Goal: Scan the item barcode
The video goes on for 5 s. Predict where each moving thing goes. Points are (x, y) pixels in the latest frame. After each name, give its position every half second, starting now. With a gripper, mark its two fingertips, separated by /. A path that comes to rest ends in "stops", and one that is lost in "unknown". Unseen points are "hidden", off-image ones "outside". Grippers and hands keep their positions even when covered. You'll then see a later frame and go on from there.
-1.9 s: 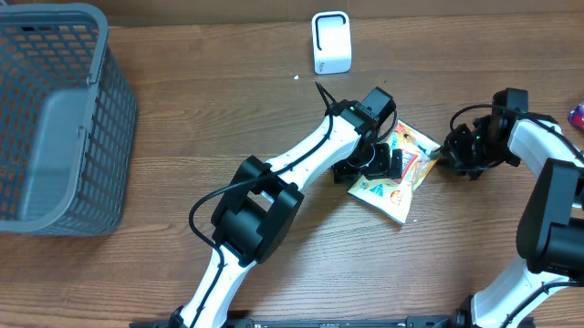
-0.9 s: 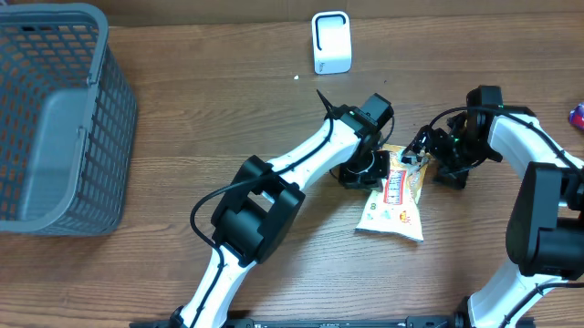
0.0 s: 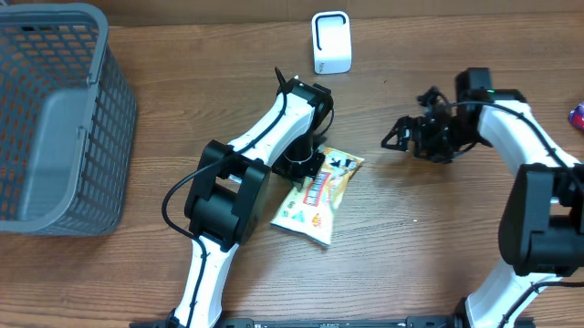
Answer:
yellow snack bag: (318, 194) (308, 187) (308, 187) (300, 190) (292, 193) (311, 164) (332, 136) (331, 132) (332, 136) (331, 144) (322, 147)
robot's left gripper: (295, 188)/(296, 188) (278, 157)/(285, 158) (251, 160)/(282, 155) (249, 162)/(290, 155) (249, 162)/(290, 154) (249, 162)/(291, 154) (259, 154)/(300, 146) (274, 151)/(311, 141) (295, 140)/(299, 139) (276, 151)/(276, 151) (237, 152)/(276, 145)
robot's right gripper: (383, 146)/(413, 154) (348, 145)/(378, 150) (328, 150)/(359, 142) (314, 172)/(344, 170) (315, 176)/(336, 180) (321, 168)/(321, 168) (385, 136)/(385, 136) (362, 143)/(362, 143) (365, 150)/(365, 150) (371, 182)/(377, 185) (359, 125)/(388, 125)

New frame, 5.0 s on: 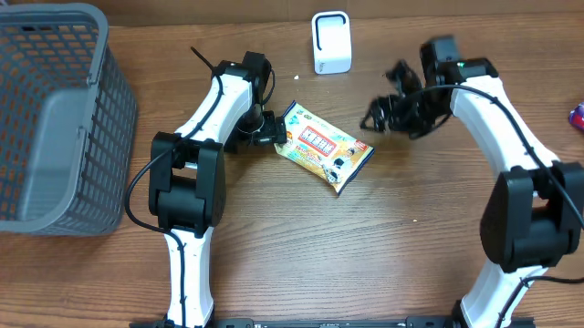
yellow snack bag: (322, 147) (308, 139) (308, 139) (308, 141) (317, 110) (337, 65) (336, 20) (333, 24) (373, 15) (420, 5) hidden
robot's left gripper: (237, 152)/(276, 145) (228, 157)/(263, 140) (228, 158)/(263, 140) (228, 159)/(263, 141) (233, 147)/(271, 132) (230, 116)/(270, 100) stops
robot's right gripper: (359, 125)/(388, 125) (315, 137)/(346, 118) (303, 144)/(330, 118) (294, 155)/(316, 133) (304, 140)/(310, 137) (334, 70)/(340, 70) (341, 10)/(345, 10) (336, 15)/(340, 15) (337, 11)/(341, 11) outside outside

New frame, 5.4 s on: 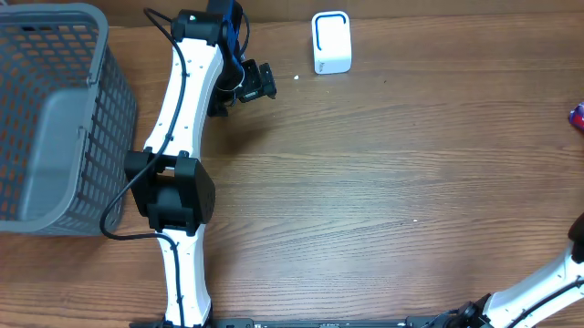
robot's right gripper: outside outside outside (558, 65)/(582, 93) (488, 94)/(522, 115) (462, 166)/(508, 186) (460, 198)/(507, 219) (458, 209)/(507, 229) (438, 200)/(481, 213) (414, 200)/(458, 190) (417, 208)/(462, 195)

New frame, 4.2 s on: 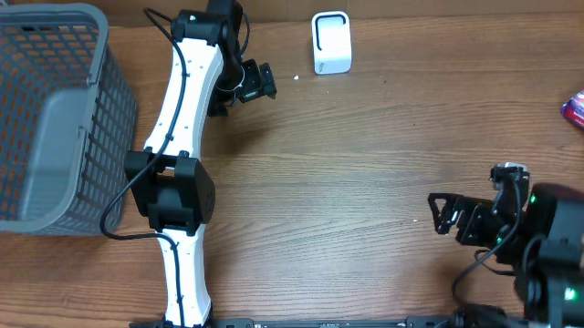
robot's right gripper: (430, 198)/(473, 204) (409, 207)/(453, 193) (418, 206)/(464, 194) (420, 193)/(466, 183) (419, 189)/(466, 181) (427, 186)/(474, 181) (428, 187)/(479, 180) stops

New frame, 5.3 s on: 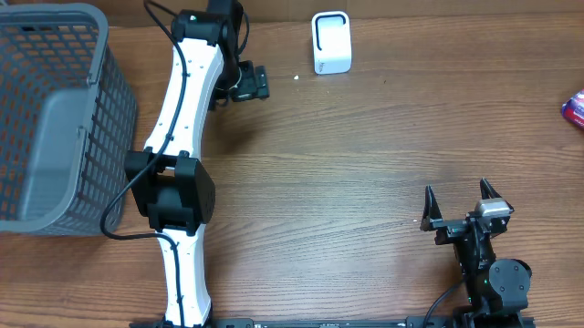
robot's left gripper: (215, 107)/(258, 98) (199, 104)/(243, 100) (218, 87)/(265, 90) (216, 133)/(263, 146) (187, 180)/(235, 188) (191, 190)/(238, 198) (180, 187)/(230, 193) (178, 183)/(228, 189) (174, 192)/(222, 192) (170, 193)/(218, 191) (169, 193)/(217, 191)

